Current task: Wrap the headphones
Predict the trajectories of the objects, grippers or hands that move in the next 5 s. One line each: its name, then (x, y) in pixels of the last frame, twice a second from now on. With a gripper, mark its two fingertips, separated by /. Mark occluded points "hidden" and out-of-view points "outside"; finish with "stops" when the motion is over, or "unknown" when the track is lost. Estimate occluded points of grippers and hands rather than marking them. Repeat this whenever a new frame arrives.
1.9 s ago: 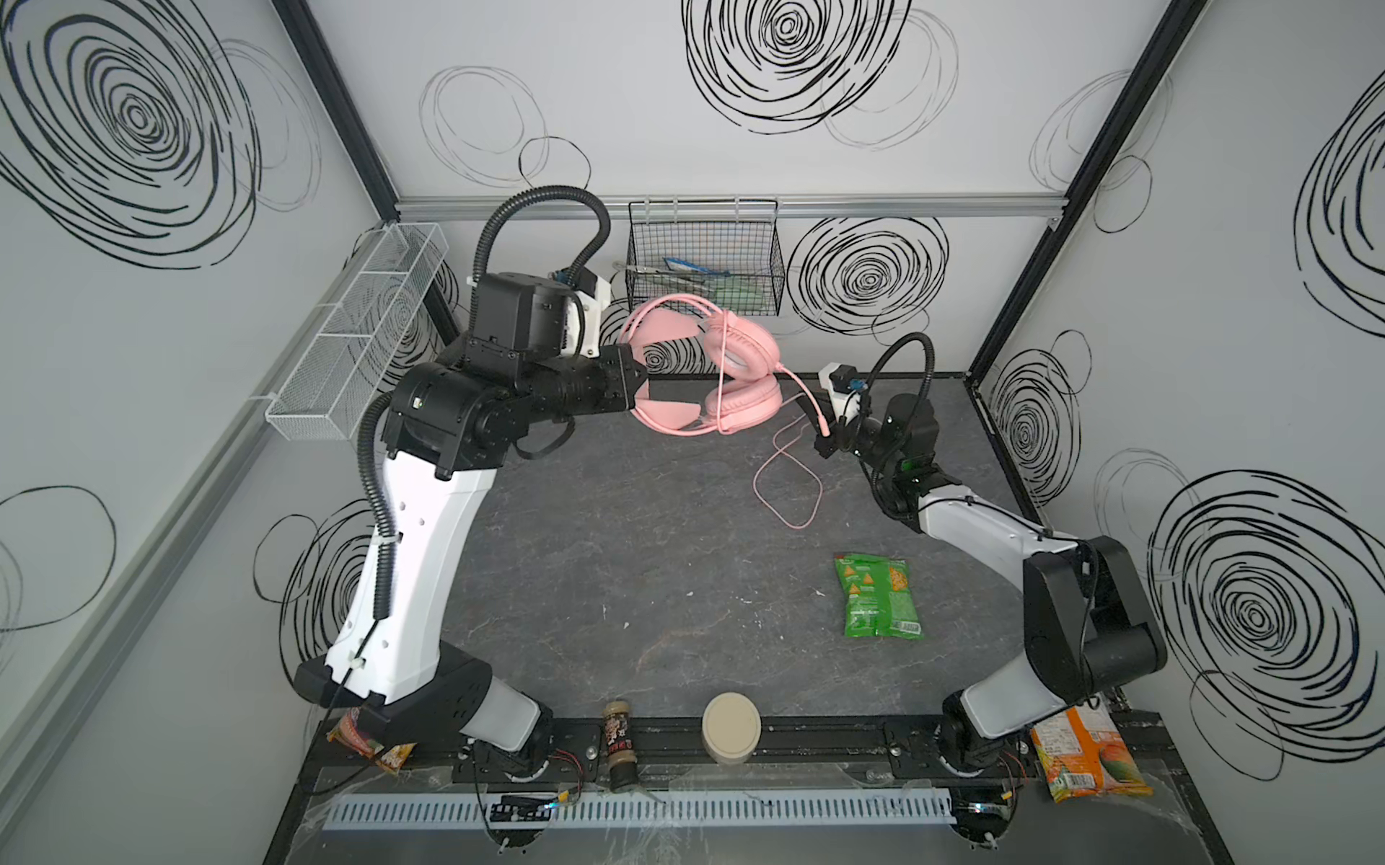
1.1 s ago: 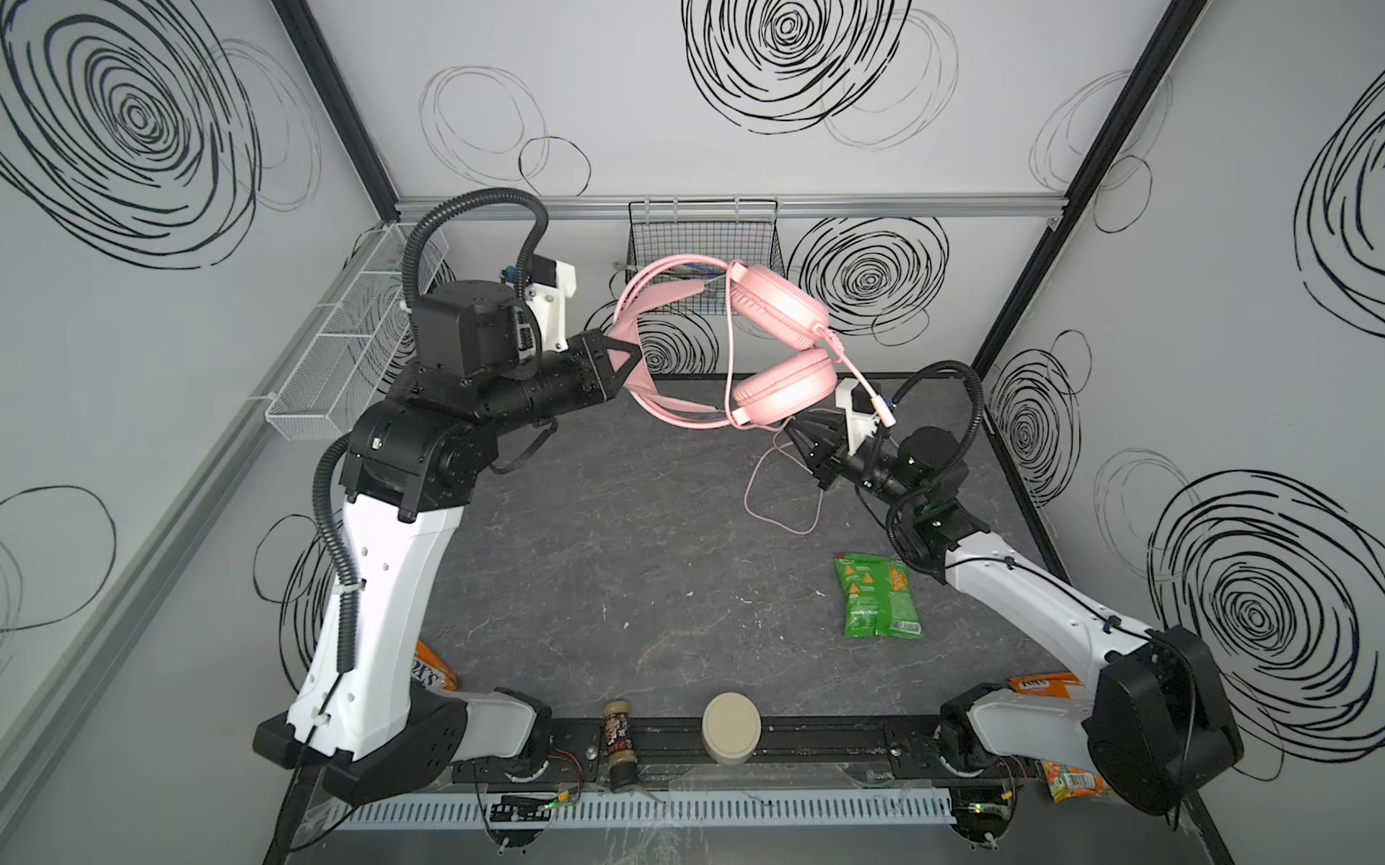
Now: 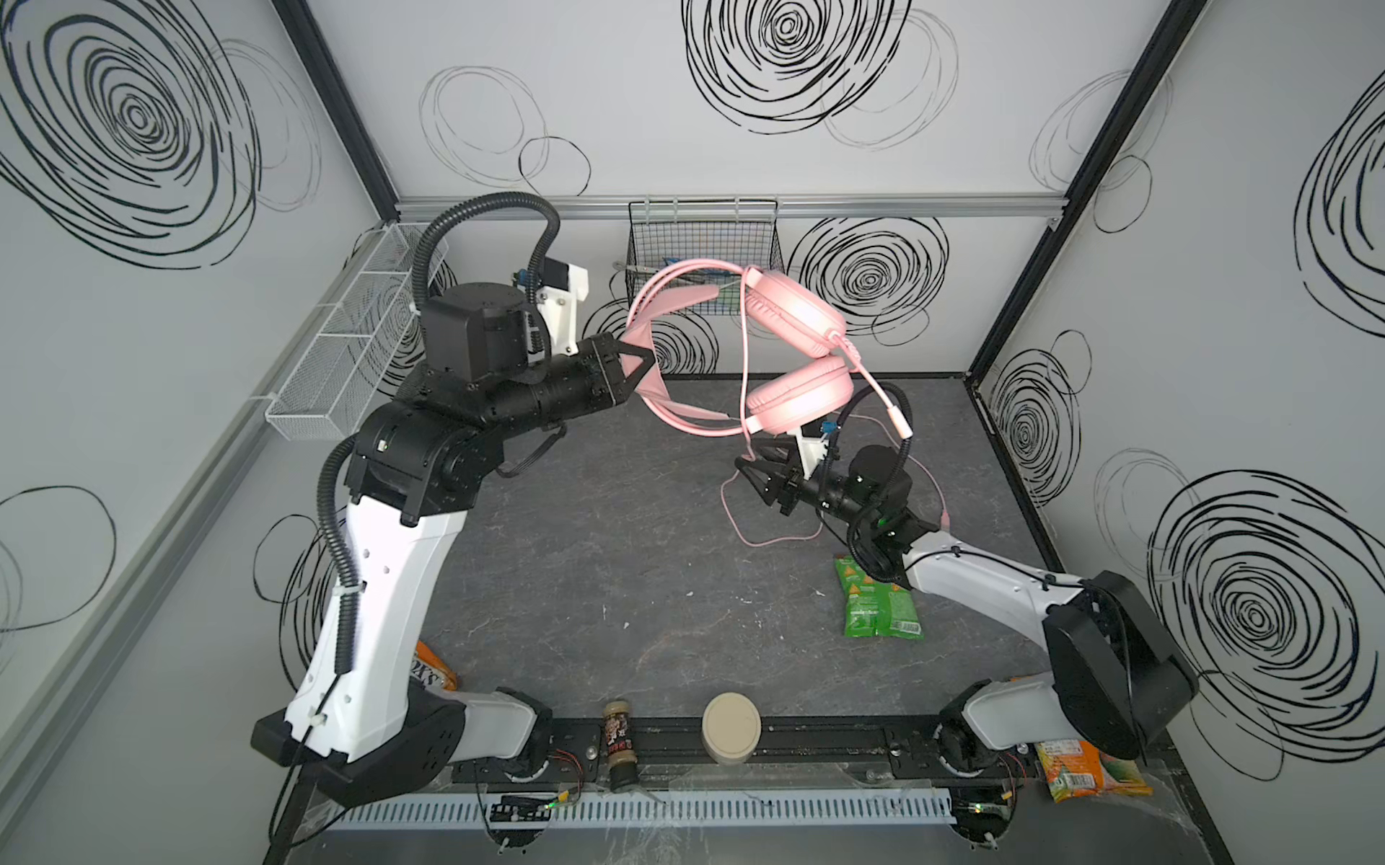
pink headphones with cable: (738, 352) (739, 351) (742, 348) (744, 344) (744, 351) (758, 410) (765, 476) (752, 500) (722, 479) (696, 459) (680, 439)
robot's left gripper: (652, 357)/(654, 356) (653, 359)/(655, 358) (654, 355)/(656, 354) (654, 349)/(656, 348) (655, 354)/(657, 354) (663, 406)/(666, 406) (695, 447)/(697, 448) (683, 467)/(686, 468) (648, 448)/(651, 449) (613, 442)/(616, 443) (608, 436)/(611, 435)
robot's right gripper: (736, 461)/(750, 443) (725, 462)/(737, 448) (725, 465)/(732, 457) (723, 471)/(730, 463) (733, 453)/(733, 452) (762, 406)/(763, 405) (790, 368)/(791, 367) (797, 372)/(798, 371) (785, 385)/(786, 384) (743, 420)/(744, 419) (726, 420)/(727, 419)

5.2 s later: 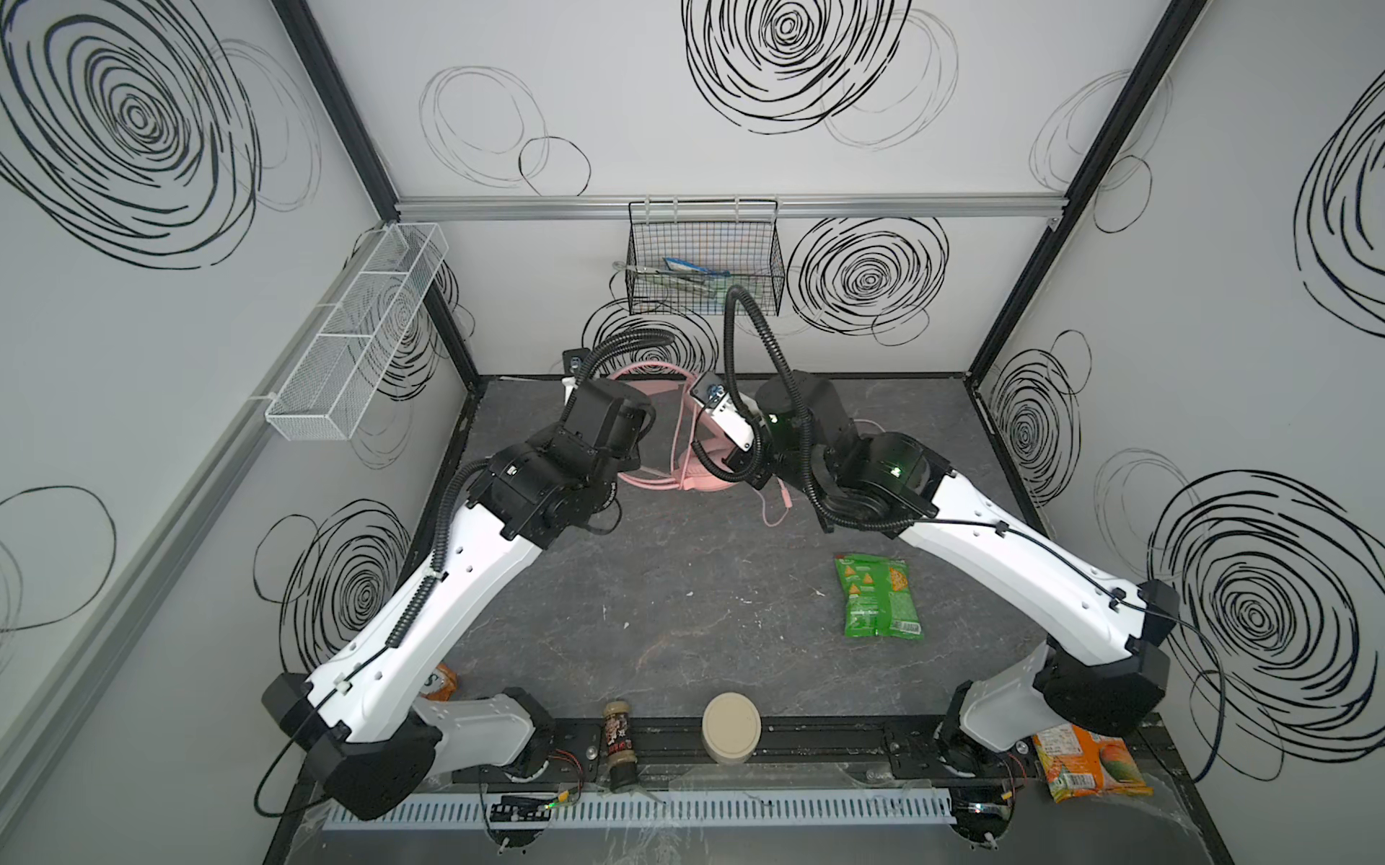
pink headphones with cable: (675, 428) (662, 417) (660, 408) (658, 400) (660, 399) (658, 391) (643, 357) (643, 343) (660, 327) (678, 335) (663, 338)
robot's left gripper: (597, 423)/(600, 423) (573, 411)/(576, 411) (568, 403)/(571, 403) (574, 394)/(576, 394) (579, 393)/(582, 392) (575, 384)/(578, 383) (557, 368)/(560, 367) (557, 356)/(560, 354) (563, 340)/(566, 338) (590, 355)/(593, 353) (582, 357)/(585, 355)
robot's right gripper: (724, 419)/(725, 418) (744, 411)/(746, 410) (740, 406)/(742, 404) (738, 409)/(741, 407) (739, 423)/(741, 422) (750, 419)/(752, 418) (747, 423)/(753, 417) (800, 439)/(824, 422) (787, 438)/(814, 417) (748, 435)/(770, 410) (739, 414)/(743, 409)

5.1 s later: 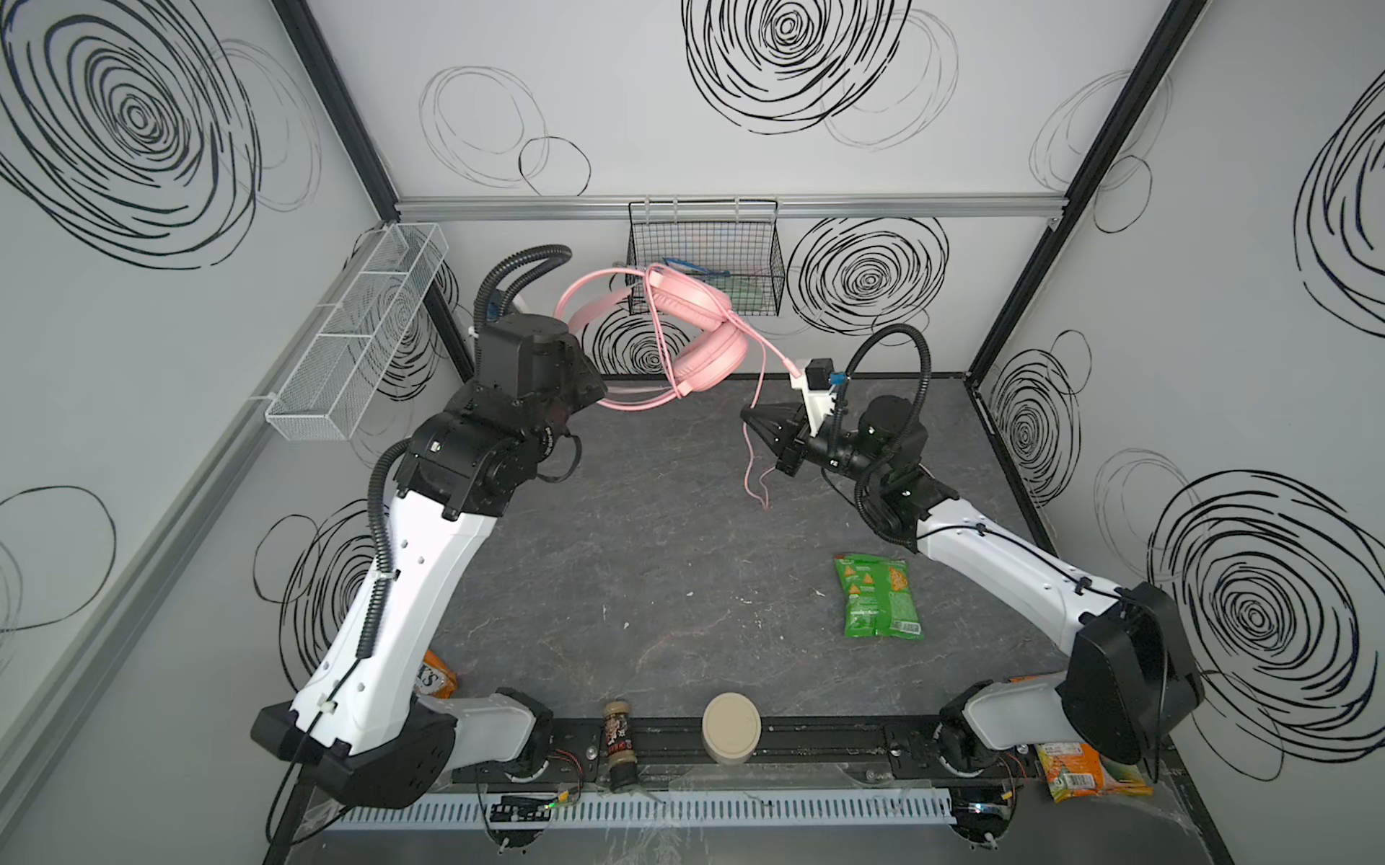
pink headphones with cable: (658, 337) (634, 340) (629, 342) (642, 354) (647, 369) (645, 386) (643, 393) (648, 402) (653, 410) (643, 365) (645, 337)
robot's left gripper: (572, 360)/(575, 359) (539, 365)/(542, 363) (544, 365)/(547, 364) (560, 373)/(562, 371) (562, 386)/(564, 385) (563, 404)/(565, 403) (565, 409)/(567, 408) (575, 420)/(577, 419) (592, 430)/(594, 429) (564, 390)/(566, 388) (578, 372)/(579, 370)
robot's right gripper: (741, 412)/(742, 411) (744, 438)/(745, 437) (702, 492)/(702, 490) (663, 501)/(664, 500) (656, 489)/(656, 488) (659, 468)/(659, 466) (653, 431)/(653, 429) (642, 432)/(642, 430) (619, 419)/(619, 418) (676, 489)/(676, 487) (699, 492)/(699, 491)

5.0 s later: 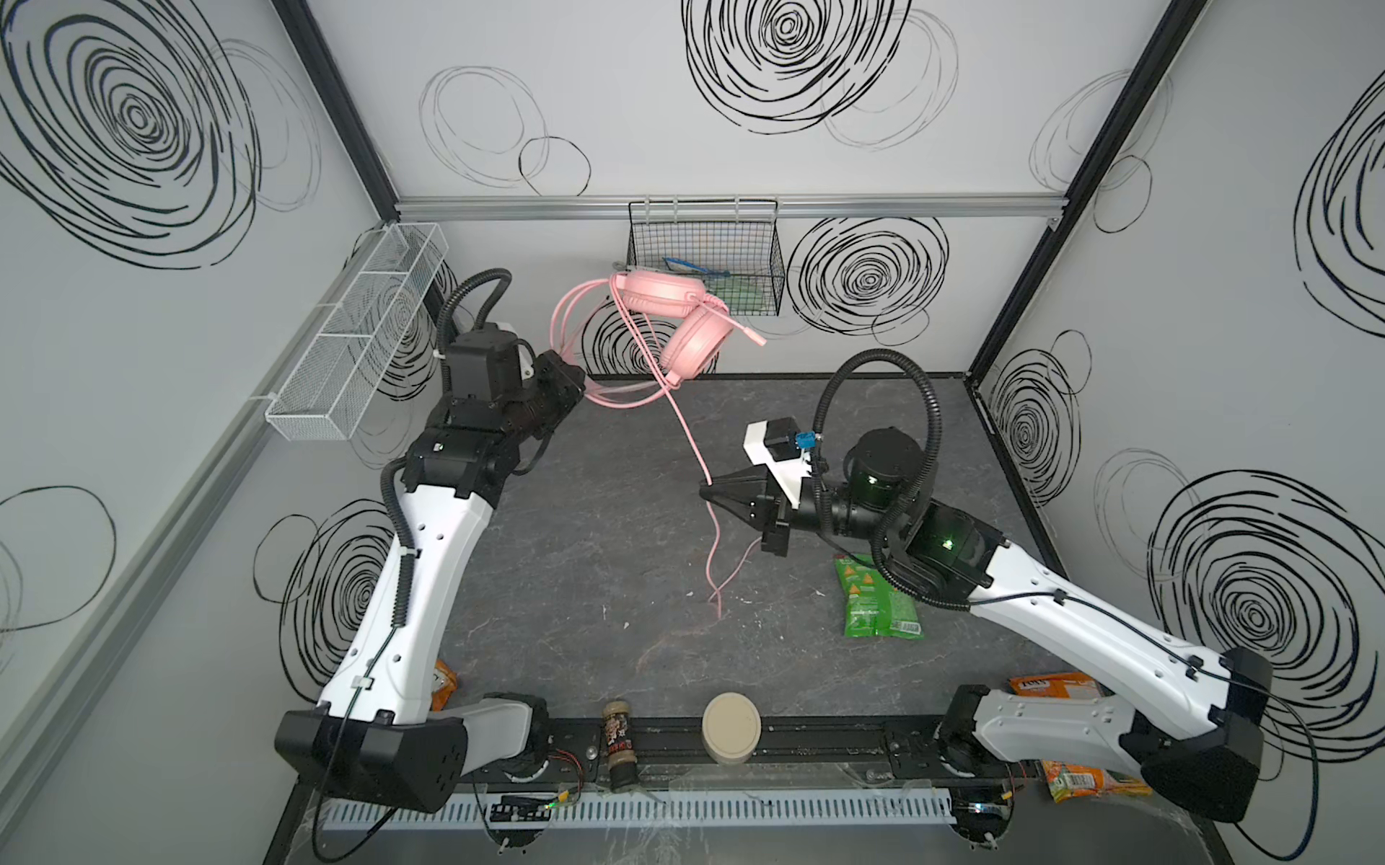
pink headphones with cable: (645, 337) (673, 314) (697, 314) (722, 314) (736, 306) (743, 292) (751, 279) (759, 285) (764, 285) (766, 284) (748, 287)
robot's left gripper: (578, 372)/(579, 370) (607, 349)/(609, 347) (626, 344)/(627, 343) (656, 342)/(657, 341) (653, 319)/(655, 317) (652, 286)/(655, 284) (661, 301)/(663, 299) (674, 309)/(676, 308) (680, 311)/(682, 310) (679, 311)/(681, 309) (662, 305)/(664, 303)
robot's right gripper: (699, 492)/(699, 491) (720, 473)/(720, 472) (741, 465)/(741, 464) (733, 439)/(733, 438) (733, 433)/(737, 427) (723, 445)/(732, 423) (697, 465)/(706, 435) (691, 488)/(699, 461) (674, 505)/(680, 482) (674, 501)/(674, 500) (722, 460)/(722, 460)

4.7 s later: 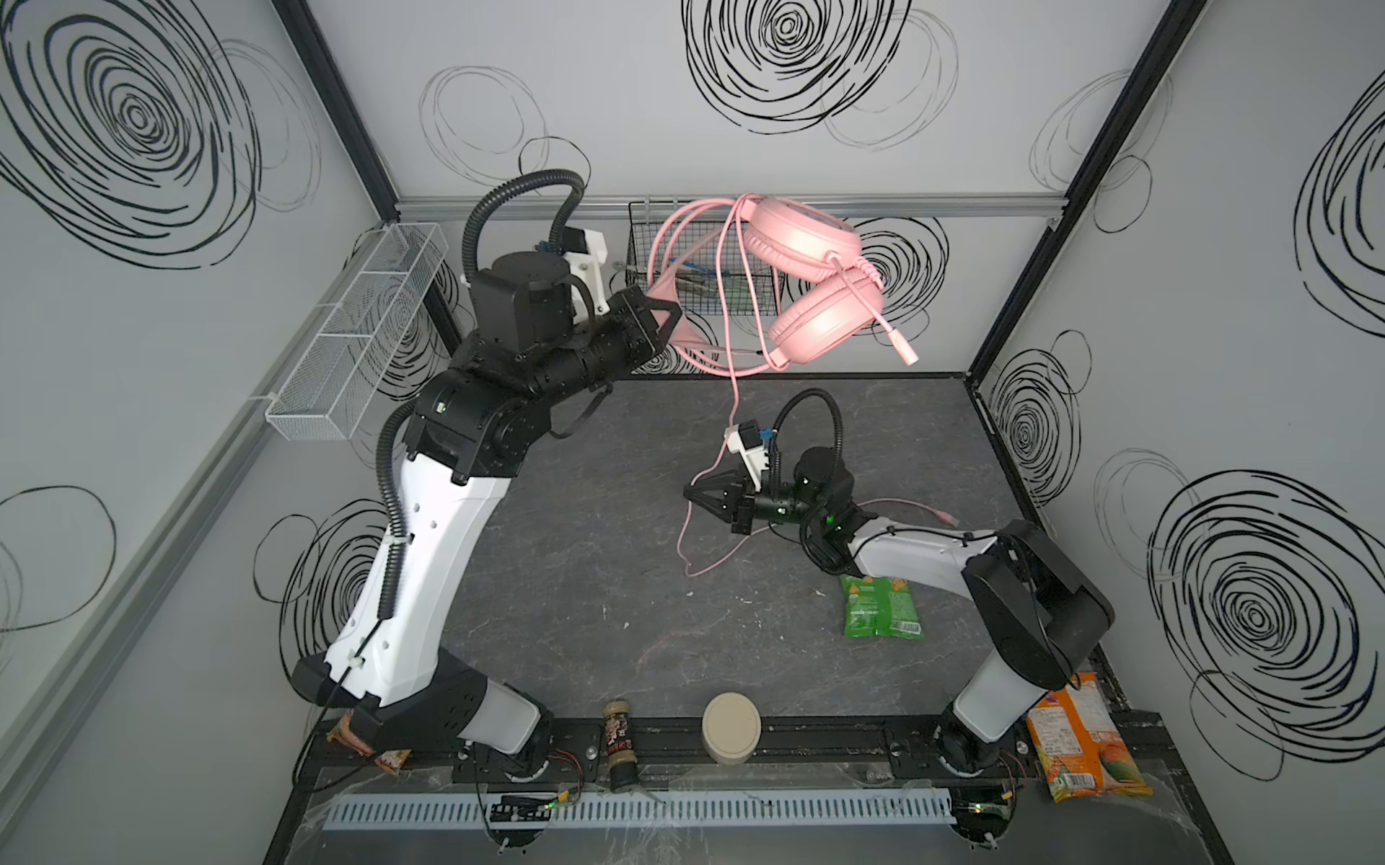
pink headphones with cable: (766, 283) (735, 290) (694, 298) (715, 302) (717, 350) (736, 411) (738, 438) (725, 441) (707, 436) (685, 421) (671, 401)
robot's left gripper: (677, 310)/(679, 309) (649, 315)/(651, 313) (605, 322)/(608, 321) (629, 310)/(631, 309) (618, 340)/(620, 339) (643, 384)/(646, 384) (655, 407)/(658, 408) (666, 422)/(669, 423) (632, 419)/(635, 419) (607, 407)/(610, 407) (584, 395)/(587, 395)
robot's right gripper: (685, 490)/(686, 489) (759, 435)/(759, 435) (803, 404)/(803, 404) (778, 401)/(778, 401) (803, 357)/(803, 357) (825, 317)/(826, 317) (807, 313)/(808, 313) (777, 337)/(778, 336) (772, 356)/(773, 355) (738, 393)/(739, 392) (729, 390)/(730, 389)

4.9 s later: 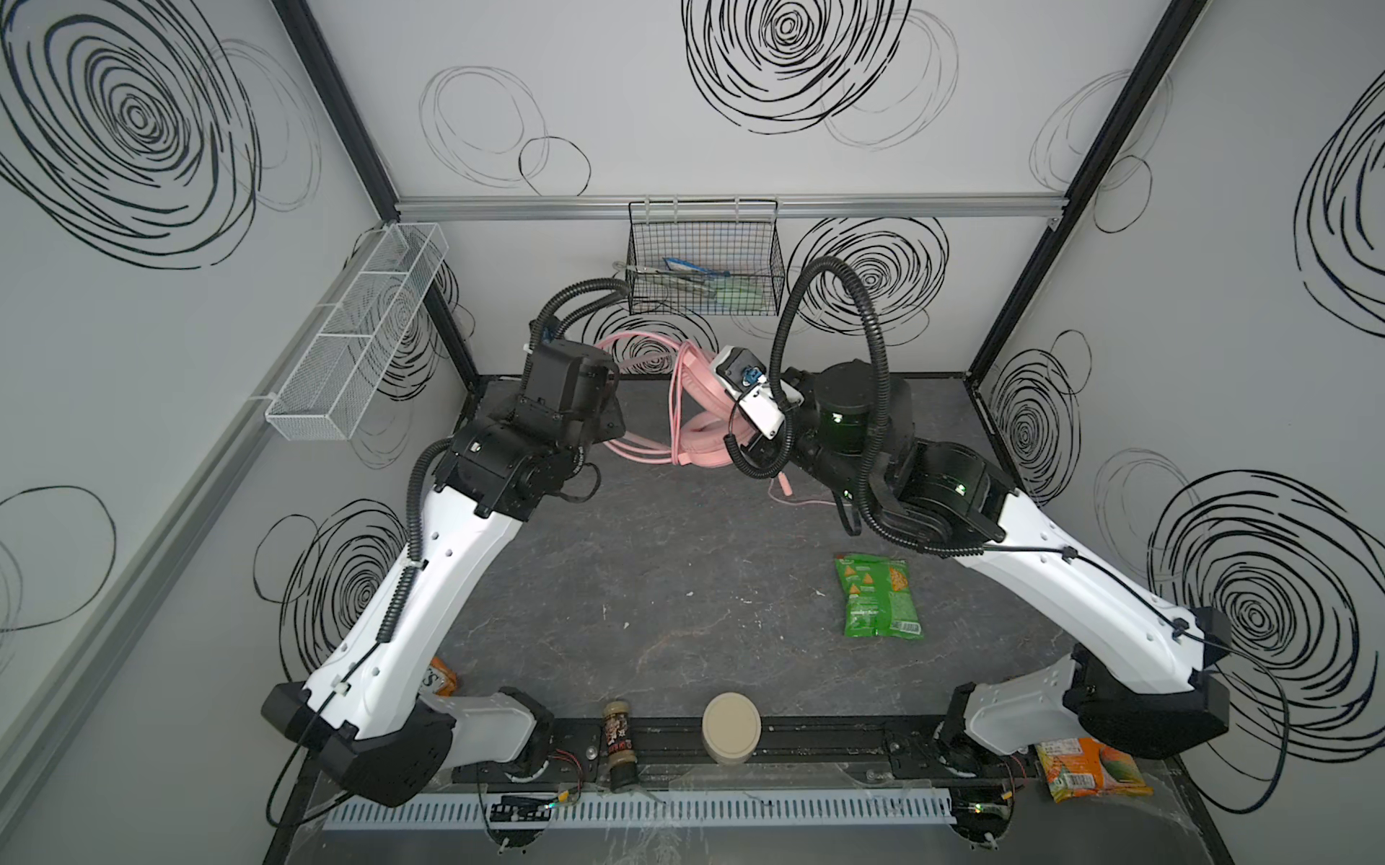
pink headphones with cable: (671, 402) (669, 395) (664, 385) (659, 377) (654, 362) (651, 352) (647, 342) (650, 287) (664, 269) stops
robot's left gripper: (586, 396)/(589, 396) (580, 393)/(583, 392) (569, 370)/(571, 370) (565, 362)/(568, 361) (559, 352)/(562, 351) (559, 346)/(562, 345) (553, 317)/(557, 316) (557, 295)/(560, 294) (585, 308)/(587, 307) (570, 295)/(573, 294) (574, 295)/(577, 294)
robot's right gripper: (729, 391)/(730, 390) (733, 387)/(734, 386) (735, 386)/(736, 385) (713, 399)/(714, 398) (703, 389)/(704, 388) (723, 383)/(724, 382) (720, 381)/(721, 379) (726, 369)/(731, 365) (737, 389)/(744, 382) (828, 420)/(870, 389) (802, 427)/(837, 394)

